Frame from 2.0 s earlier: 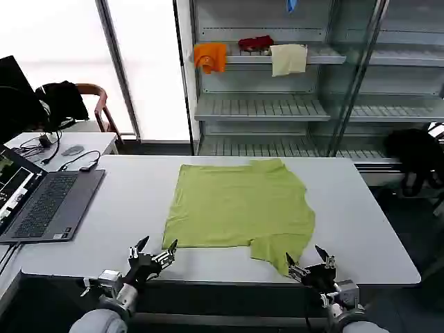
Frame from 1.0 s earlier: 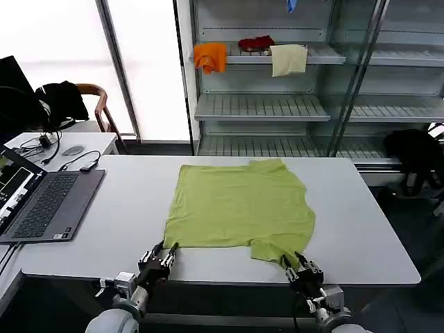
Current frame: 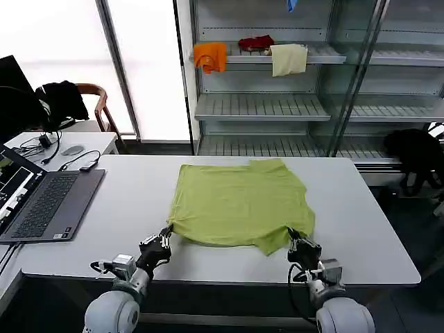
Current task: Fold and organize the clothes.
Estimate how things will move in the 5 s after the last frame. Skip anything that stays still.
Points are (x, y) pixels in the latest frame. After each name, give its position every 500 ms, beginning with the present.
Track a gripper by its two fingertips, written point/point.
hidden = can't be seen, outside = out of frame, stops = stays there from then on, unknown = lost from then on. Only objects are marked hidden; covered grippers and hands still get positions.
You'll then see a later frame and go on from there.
green T-shirt: (241, 206) (241, 197) (240, 193) (241, 193) (241, 193) (241, 193) (241, 193) (241, 193) (240, 196) (233, 206) (227, 218)
robot's left gripper: (170, 226)/(170, 226) (174, 211)/(174, 211) (175, 202)/(176, 202) (167, 196)/(188, 197) (162, 199)/(183, 200) (163, 210)/(184, 211) (174, 212)/(176, 212) (179, 213)/(179, 213) (172, 212)/(172, 212) (165, 217)/(165, 217) (147, 236)/(147, 236)
robot's right gripper: (289, 220)/(289, 220) (289, 199)/(289, 199) (284, 190)/(287, 190) (272, 182)/(293, 179) (280, 186)/(302, 183) (295, 207)/(317, 204) (306, 215)/(306, 215) (306, 217)/(306, 217) (306, 219)/(306, 219) (300, 226)/(300, 226) (295, 244)/(295, 244)

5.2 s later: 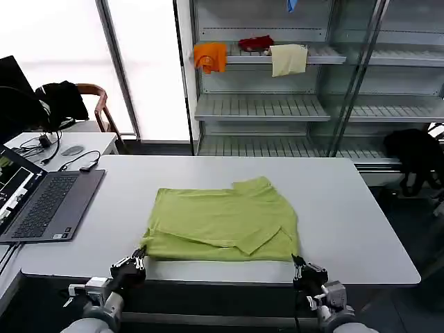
green T-shirt: (224, 223) (223, 227) (223, 228) (223, 228) (222, 228) (221, 228) (221, 228) (221, 227) (221, 227) (220, 233) (221, 241)
robot's left gripper: (144, 244)/(144, 244) (123, 249)/(149, 249) (132, 221)/(157, 221) (152, 193)/(173, 194) (153, 186)/(173, 188) (152, 189)/(170, 191) (163, 191)/(163, 191) (165, 189)/(165, 189) (164, 184)/(164, 184) (158, 195)/(158, 195) (161, 213)/(161, 213)
robot's right gripper: (293, 254)/(293, 254) (289, 256)/(315, 249) (277, 213)/(302, 209) (265, 189)/(286, 187) (258, 185)/(277, 184) (255, 183)/(270, 181) (262, 184)/(262, 184) (262, 181)/(262, 181) (266, 176)/(266, 176) (268, 198)/(268, 198) (275, 218)/(275, 218)

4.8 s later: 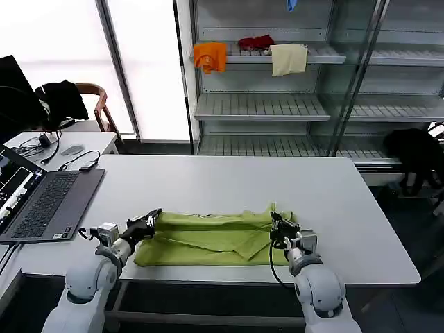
green T-shirt: (220, 240) (221, 241) (221, 241) (221, 241) (221, 241) (221, 241) (221, 241) (215, 241) (209, 240) (203, 240) (204, 240)
robot's left gripper: (159, 206)/(159, 206) (150, 216)/(171, 220) (145, 216)/(167, 219) (141, 227)/(164, 227) (144, 228)/(157, 227) (155, 230)/(155, 230) (155, 227)/(155, 227) (136, 223)/(136, 223) (126, 232)/(149, 232) (139, 233)/(140, 233) (141, 232)/(141, 232)
robot's right gripper: (272, 211)/(272, 211) (270, 223)/(293, 219) (285, 216)/(309, 211) (284, 201)/(309, 198) (280, 200)/(305, 197) (275, 199)/(299, 196) (276, 199)/(301, 196) (278, 201)/(303, 198) stops

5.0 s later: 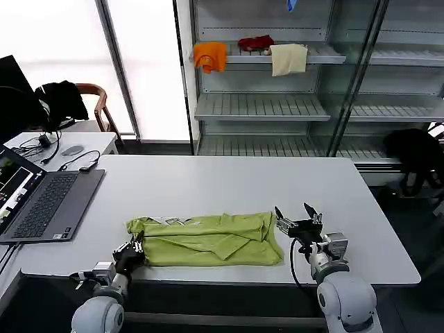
green T-shirt: (204, 240) (169, 235) (136, 230) (149, 234) (156, 236) (158, 237) (158, 237) (158, 237) (159, 237) (161, 237) (163, 237)
robot's left gripper: (141, 232)/(141, 232) (112, 215)/(112, 215) (71, 187)/(71, 187) (133, 202)/(134, 202) (169, 216)/(185, 224) (185, 222)/(208, 231) (191, 218)/(215, 226) (135, 214)/(160, 216) (122, 223)/(146, 222) (120, 229)/(142, 226) (137, 230)/(137, 230)
robot's right gripper: (278, 204)/(302, 200) (283, 205)/(308, 202) (286, 206)/(310, 204) (287, 209)/(311, 206) (287, 209)/(311, 207) (281, 208)/(305, 206) (281, 210)/(305, 207) stops

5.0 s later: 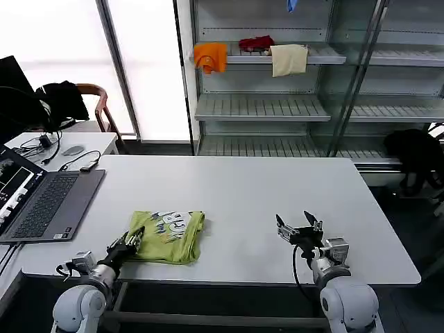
green T-shirt: (163, 237) (160, 237) (116, 221) (92, 206) (133, 214) (178, 221) (198, 220) (207, 220) (207, 220) (210, 220) (223, 221)
robot's left gripper: (137, 230)/(137, 230) (138, 230)/(138, 230) (103, 208)/(103, 208) (76, 180)/(76, 180) (139, 202)/(140, 202) (200, 212)/(200, 212) (219, 199)/(240, 208) (204, 174)/(228, 180) (156, 176)/(180, 178) (146, 185)/(170, 186) (144, 191)/(169, 192)
robot's right gripper: (278, 212)/(302, 208) (280, 212)/(304, 209) (282, 212)/(306, 209) (285, 214)/(309, 211) (293, 219)/(316, 216) (289, 217)/(312, 214) (279, 212)/(302, 210) (251, 213)/(272, 211) (238, 215)/(238, 215) (242, 219)/(242, 219) (253, 209)/(253, 209)

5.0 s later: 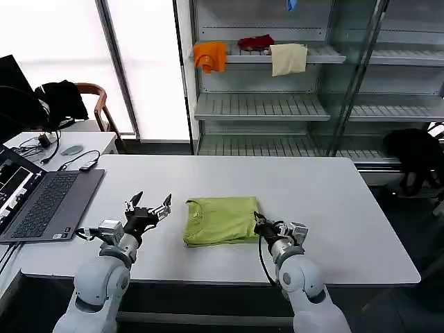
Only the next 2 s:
robot's left gripper: (144, 191)/(169, 192) (141, 195)/(165, 196) (127, 203)/(151, 203) (120, 208)/(143, 207) (118, 208)/(141, 207)
robot's right gripper: (253, 209)/(253, 209) (252, 215)/(273, 216) (302, 214)/(327, 214) (337, 206)/(364, 205) (335, 204)/(363, 200)

